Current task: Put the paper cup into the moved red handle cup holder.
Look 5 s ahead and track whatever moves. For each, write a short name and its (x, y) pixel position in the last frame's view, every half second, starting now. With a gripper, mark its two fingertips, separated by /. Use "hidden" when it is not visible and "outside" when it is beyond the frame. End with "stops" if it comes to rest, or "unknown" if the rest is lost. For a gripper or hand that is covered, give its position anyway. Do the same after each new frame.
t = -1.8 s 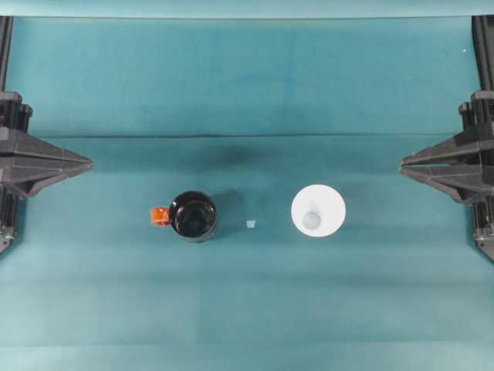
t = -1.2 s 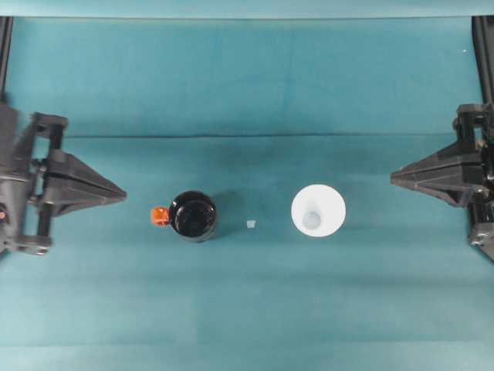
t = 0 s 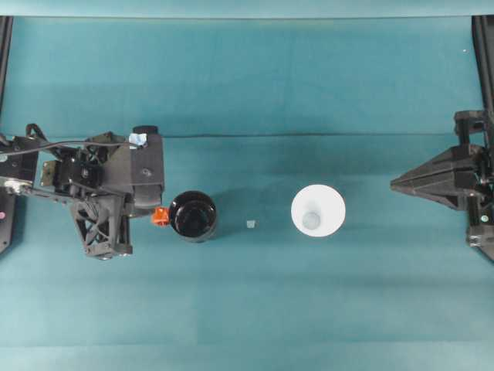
black cup holder with red handle: (191, 216) (191, 216) (191, 216) (191, 216) (191, 216) (192, 214) (222, 199) (241, 205) (254, 210) stops
robot's left gripper: (157, 211)/(157, 213) (156, 188)/(157, 237) (165, 195)/(166, 242) (171, 198)/(169, 244) (171, 202)/(170, 234) (172, 213)/(172, 225) (195, 194)/(195, 209) (225, 194)/(224, 208) (233, 204)/(232, 217) stops

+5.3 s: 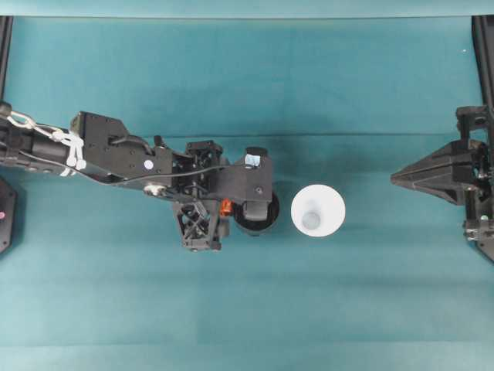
white paper cup: (318, 210) (318, 210) (318, 210) (318, 210) (318, 210) (318, 210) (319, 207) (321, 191) (324, 175) (312, 173) (280, 189)
robot's left gripper: (234, 196)/(233, 229) (232, 185)/(229, 230) (195, 175)/(190, 226) (192, 175)/(188, 226) (193, 175)/(188, 226) (195, 175)/(190, 226) (196, 176)/(191, 227) (196, 176)/(191, 226) (196, 176)/(191, 227) (196, 180)/(190, 230) (195, 182)/(189, 232)
robot's right gripper: (396, 177)/(396, 177) (396, 177)/(396, 177) (396, 179)/(396, 179) (369, 178)/(371, 170) (328, 195)/(339, 148) (317, 215)/(327, 171) (316, 200)/(318, 189) (314, 195)/(314, 195) (325, 151)/(325, 151) (308, 148)/(308, 148) (261, 161)/(261, 161)

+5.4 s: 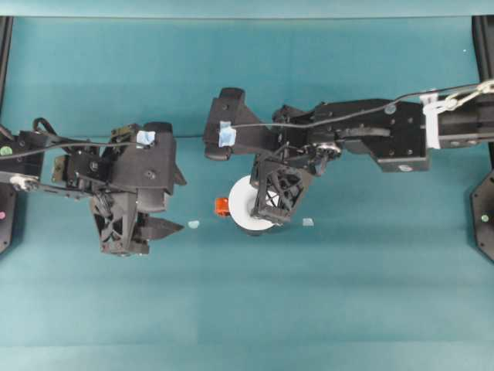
robot's right gripper: (256, 180)/(256, 180) (256, 185)/(256, 185) (255, 188)/(257, 182) (244, 207)/(256, 160) (244, 194)/(257, 141) (263, 176)/(274, 118) (316, 176)/(324, 117) (345, 184)/(351, 126) (360, 187)/(365, 130) (364, 194)/(366, 135) (365, 204)/(362, 141)

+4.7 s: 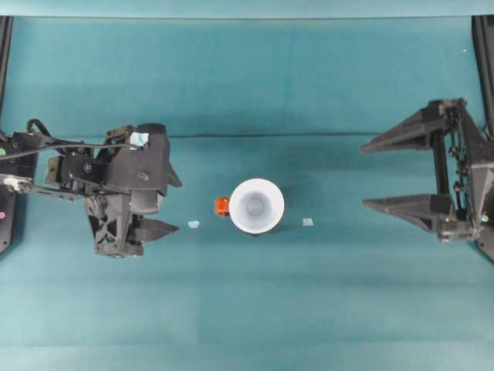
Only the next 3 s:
robot's right gripper: (366, 205)/(364, 143) (364, 202)/(361, 136) stops

